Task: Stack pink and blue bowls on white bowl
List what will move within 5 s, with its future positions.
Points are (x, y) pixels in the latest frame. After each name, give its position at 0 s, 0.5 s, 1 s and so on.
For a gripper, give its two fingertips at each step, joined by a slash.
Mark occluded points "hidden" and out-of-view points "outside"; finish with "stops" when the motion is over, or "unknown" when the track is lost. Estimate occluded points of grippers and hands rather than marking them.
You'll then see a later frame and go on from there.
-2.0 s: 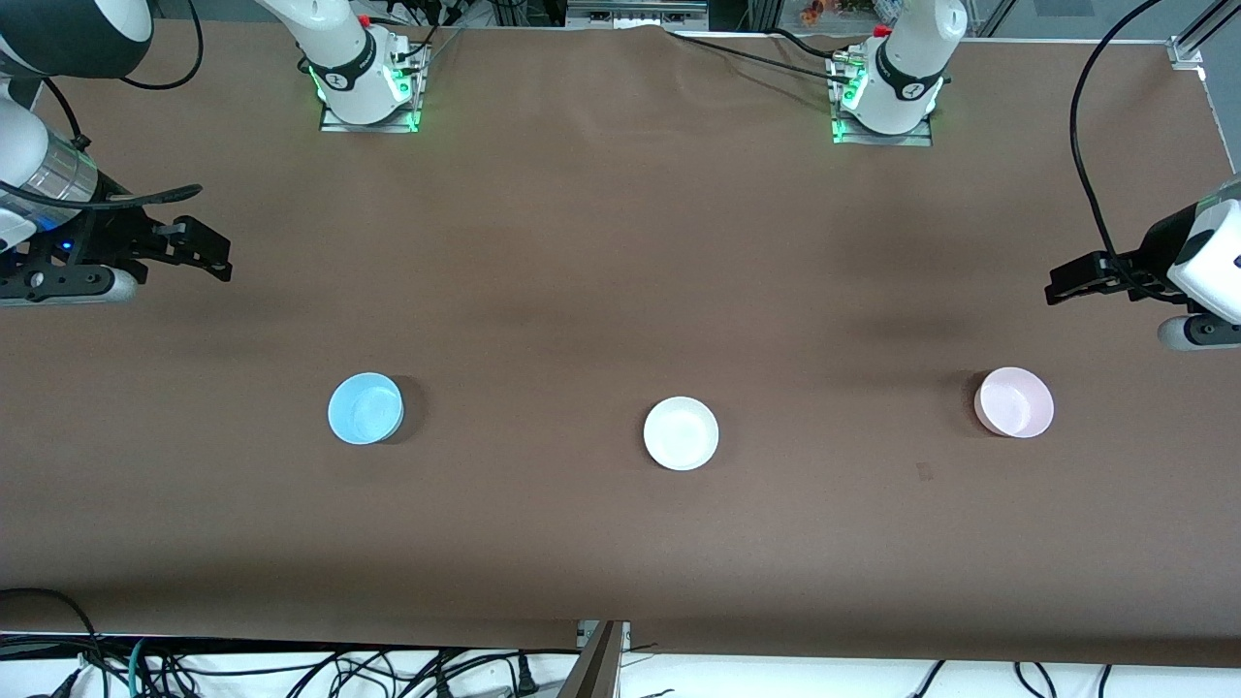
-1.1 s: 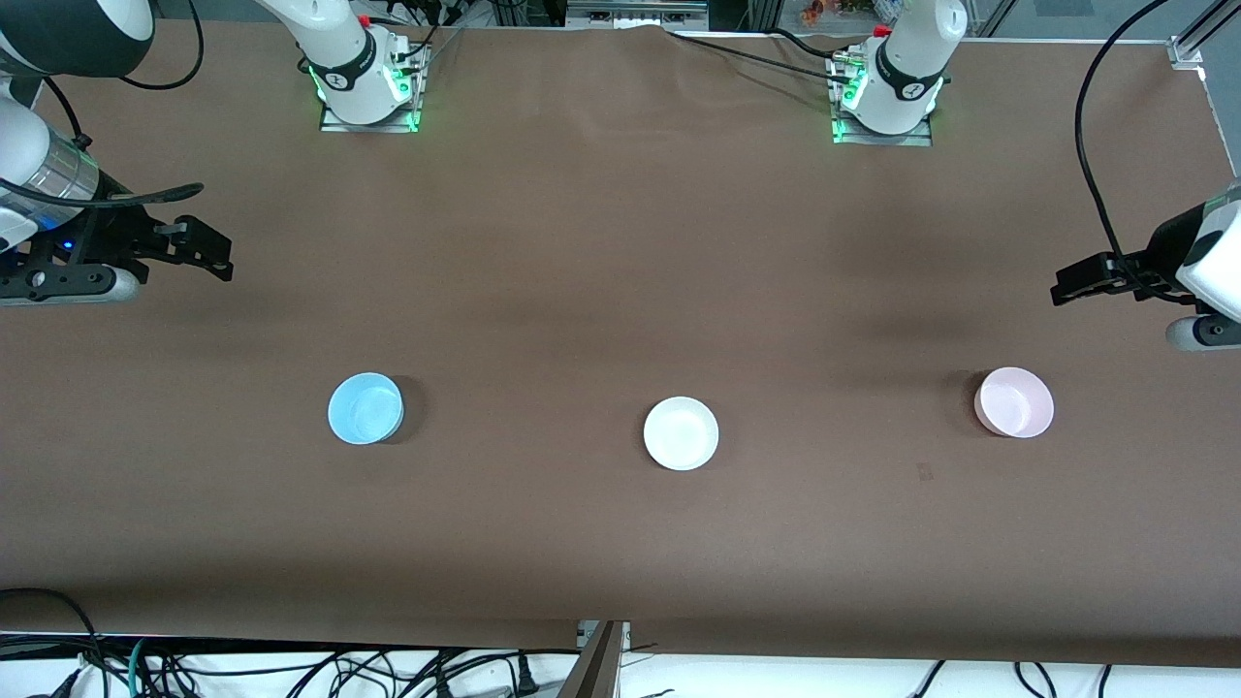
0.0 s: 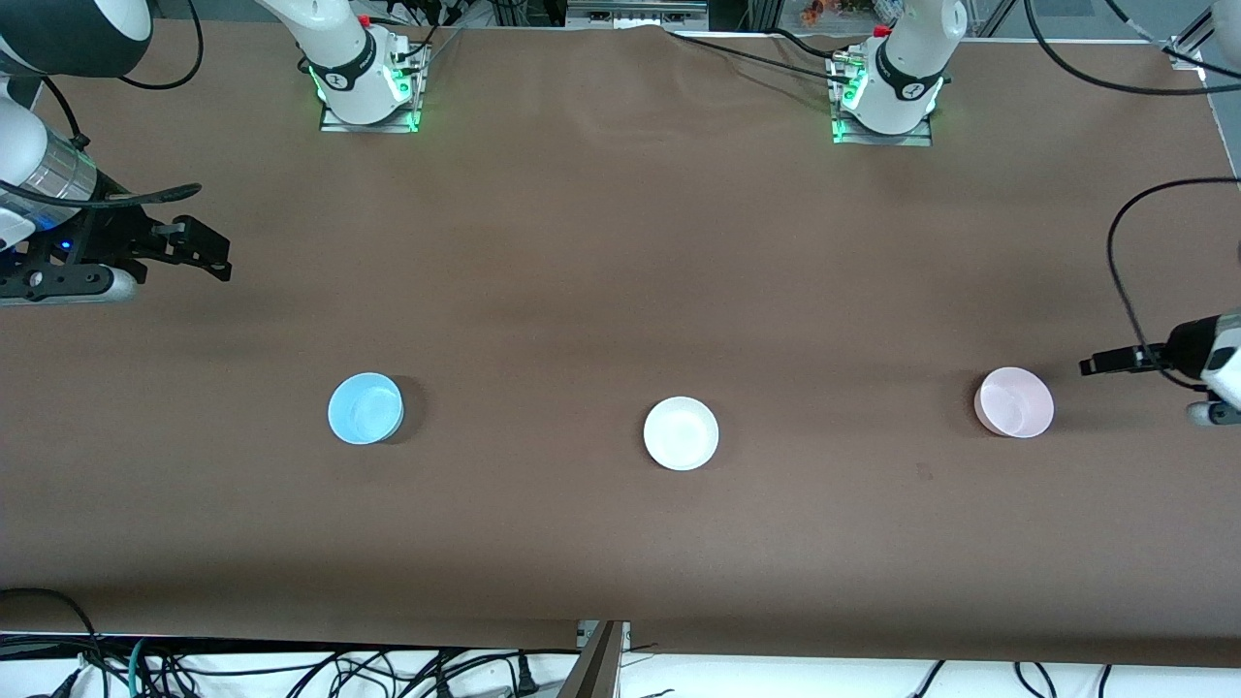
pink bowl: (1014, 401) (1014, 401) (1014, 401) (1007, 409) (1001, 416) (861, 427) (724, 424) (683, 422) stops
robot's left gripper: (1085, 368)/(1135, 364) (1031, 390)/(1074, 387) (1028, 397)/(1057, 395) (1029, 400)/(1043, 399) (1040, 410)/(1041, 410) (892, 437)/(893, 437) (742, 418)/(744, 418) (710, 417)/(711, 417) stops
robot's right gripper: (147, 276)/(224, 274) (147, 276)/(223, 274) (145, 276)/(221, 274) (145, 276)/(221, 274) (144, 276)/(221, 274) (144, 276)/(220, 274) (144, 276)/(220, 274) (148, 278)/(224, 276) (183, 317)/(254, 315) (218, 334)/(284, 331) (237, 356)/(300, 353)

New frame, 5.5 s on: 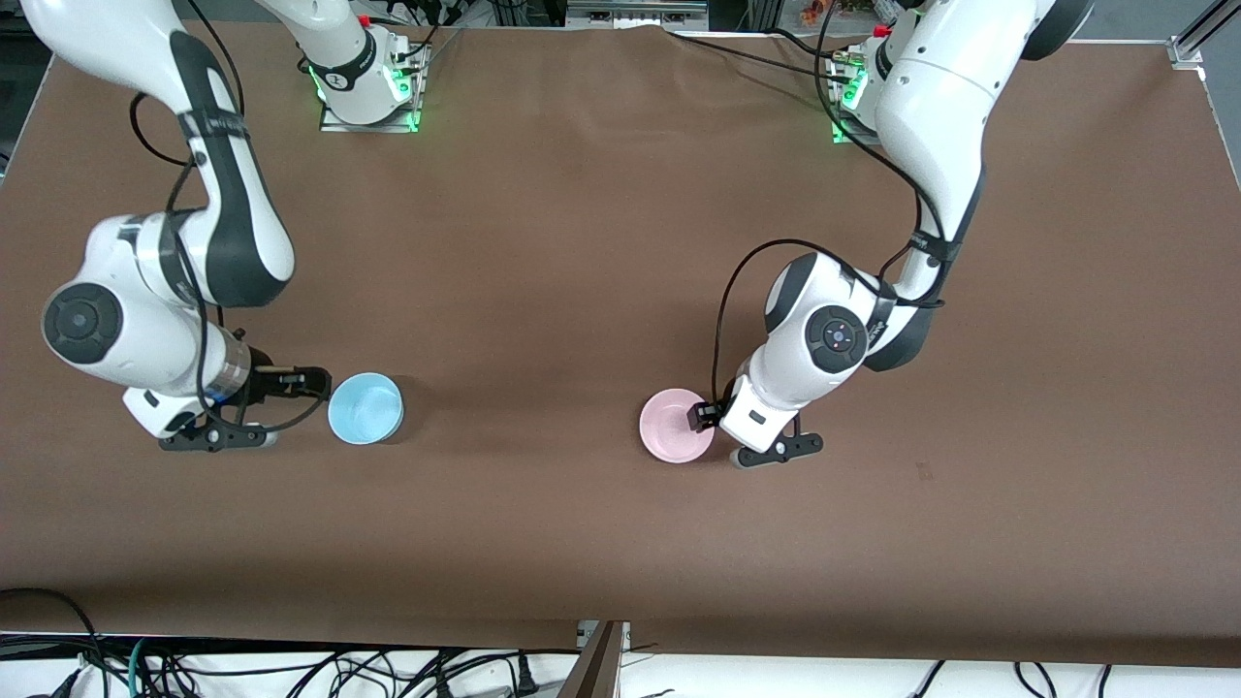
blue bowl: (365, 409) (365, 409) (365, 409) (386, 419) (495, 421) (611, 429) (662, 437) (675, 428) stops
robot's left gripper: (698, 426)/(735, 418) (843, 424)/(900, 413) (1029, 331)/(1101, 317) (1047, 302)/(1123, 290) stops
robot's right gripper: (264, 396)/(322, 394) (290, 416)/(341, 415) (315, 414)/(339, 414) (346, 416)/(347, 416) (463, 411)/(464, 412) (592, 407)/(593, 408) (641, 423)/(643, 424) (659, 406)/(660, 407) stops

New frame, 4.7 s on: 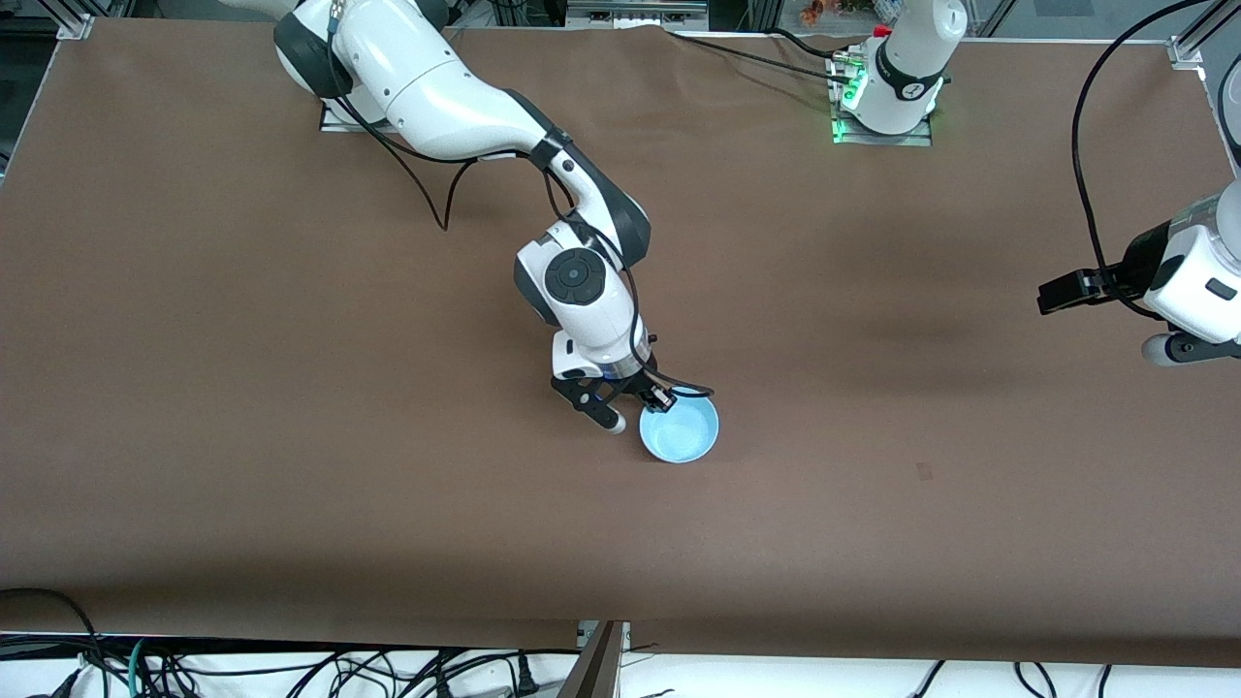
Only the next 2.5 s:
robot's right gripper: (652, 406)/(653, 407) (648, 405)/(650, 406) (649, 403)/(650, 404) (635, 397)/(660, 415) (552, 409)/(600, 437) (347, 388)/(410, 405)

